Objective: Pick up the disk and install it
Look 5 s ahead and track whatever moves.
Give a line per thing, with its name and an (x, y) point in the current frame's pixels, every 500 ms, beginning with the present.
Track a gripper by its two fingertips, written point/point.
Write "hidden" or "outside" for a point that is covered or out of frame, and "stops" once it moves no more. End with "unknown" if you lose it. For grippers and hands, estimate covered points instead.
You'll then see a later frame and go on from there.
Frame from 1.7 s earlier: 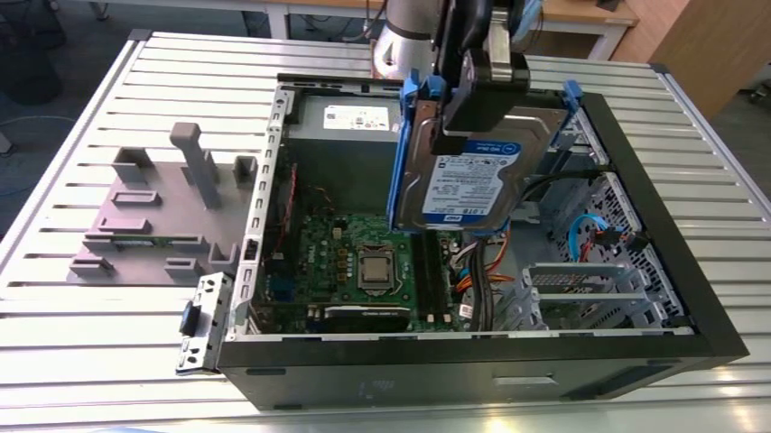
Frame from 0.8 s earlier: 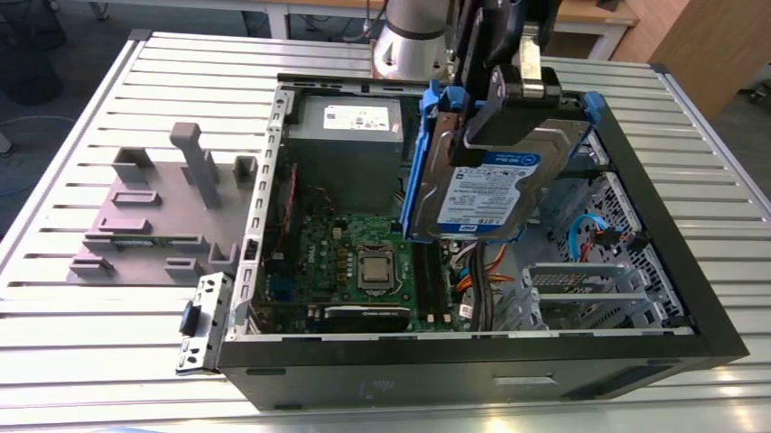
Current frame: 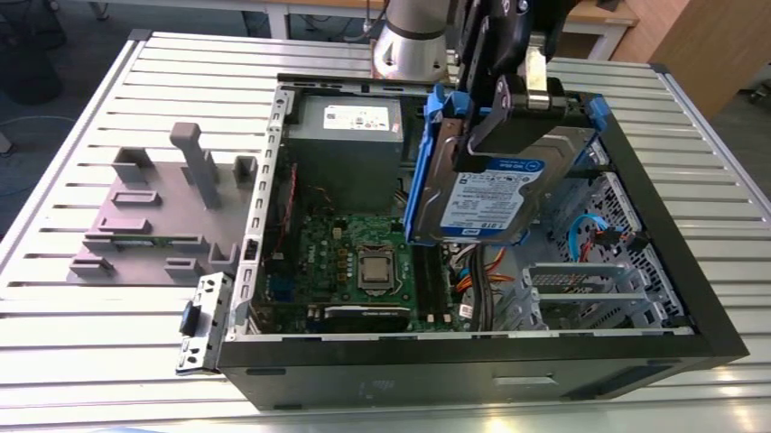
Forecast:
hard disk in blue caddy: (496, 172) (500, 174) (504, 176) (515, 179) (524, 182) (534, 186) (543, 189) (554, 193) (566, 196) (578, 199) (590, 202)
black two-finger gripper: (470, 168)/(469, 150) (474, 171)/(473, 153) (479, 174)/(478, 156) (492, 177)/(489, 159) (501, 181)/(499, 163) (511, 185)/(508, 167) (521, 189)/(517, 171) (533, 194)/(529, 176) (546, 198)/(542, 180) (559, 202)/(555, 184) (572, 207)/(567, 189)

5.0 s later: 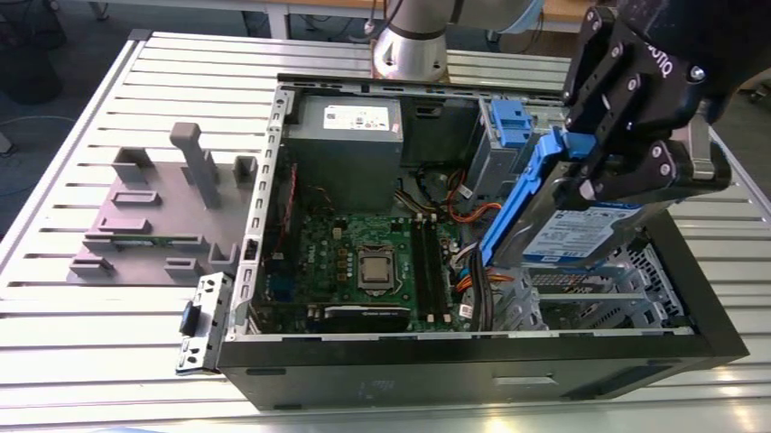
hard disk in blue caddy: (590, 202) (601, 205) (612, 208) (622, 210) (631, 212) (641, 214) (647, 217) (652, 220) stops
black two-finger gripper: (572, 207)/(567, 189) (584, 210)/(578, 192) (595, 212)/(590, 194) (606, 215)/(600, 197) (617, 216)/(610, 198) (627, 218)/(620, 200) (635, 221)/(628, 203) (641, 225)/(634, 207) stops

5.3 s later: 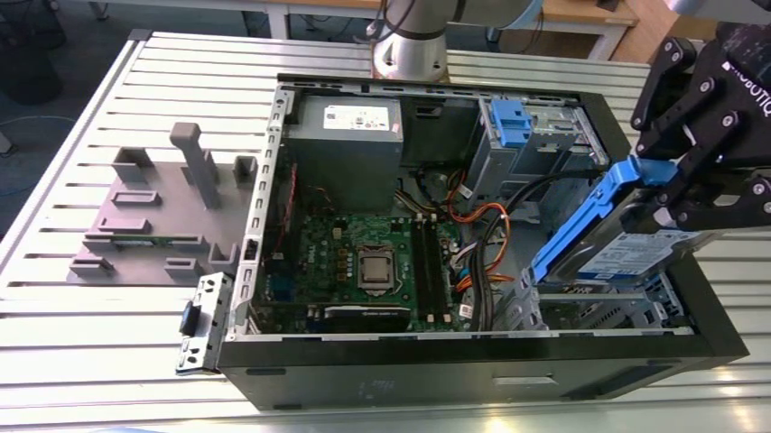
hard disk in blue caddy: (651, 226) (650, 228) (649, 230) (647, 232) (646, 233) (644, 235) (642, 237) (641, 239) stops
black two-finger gripper: (638, 231)/(631, 213) (638, 233)/(630, 215) (637, 235)/(629, 217) (635, 237)/(628, 219) (632, 239)/(626, 221) (630, 242)/(623, 224) (627, 244)/(621, 226) (625, 247)/(619, 229) (623, 249)/(617, 231) stops

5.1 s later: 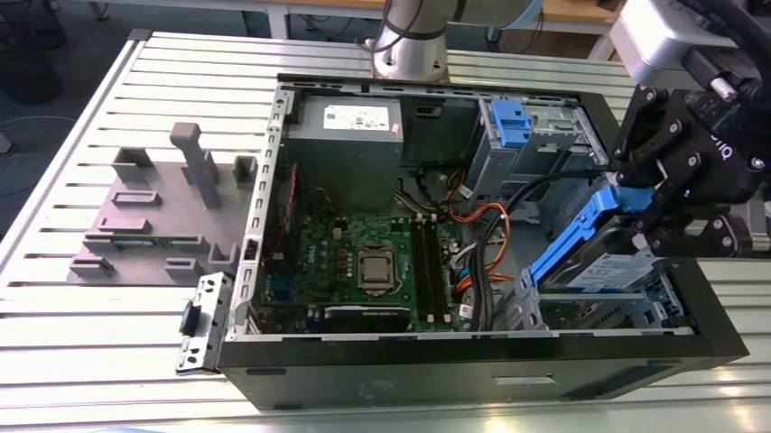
hard disk in blue caddy: (637, 243) (637, 243) (636, 244) (635, 245) (633, 246) (632, 247) (631, 248) (630, 249) (625, 253) (598, 273) (564, 296)

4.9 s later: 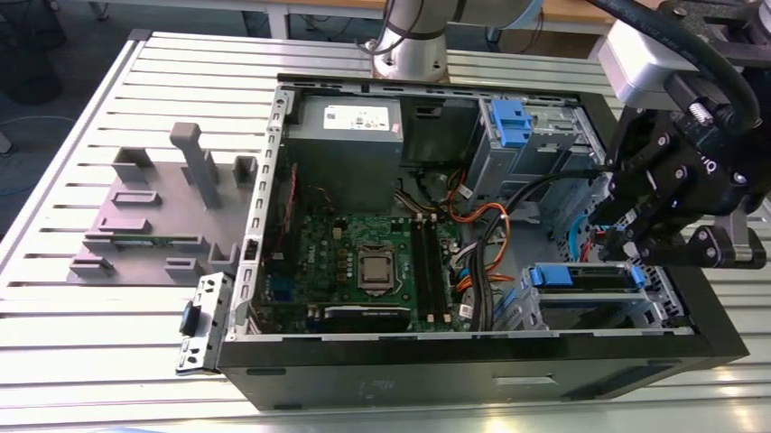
black two-finger gripper: (612, 259)/(601, 232) (606, 250)/(600, 235) (602, 244)/(599, 237) (602, 244)/(598, 237) (601, 244)/(598, 237) (602, 245)/(599, 238) (605, 247)/(601, 240) (608, 250)/(604, 242) stops

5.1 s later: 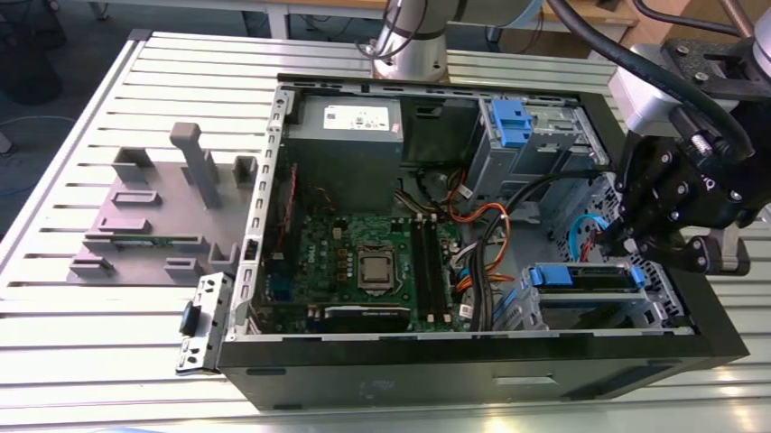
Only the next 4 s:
black two-finger gripper: (610, 253)/(604, 241) (614, 262)/(601, 232) (616, 266)/(600, 229) (616, 266)/(600, 229) (618, 266)/(603, 229) (620, 266)/(604, 230) (622, 266)/(606, 230) stops

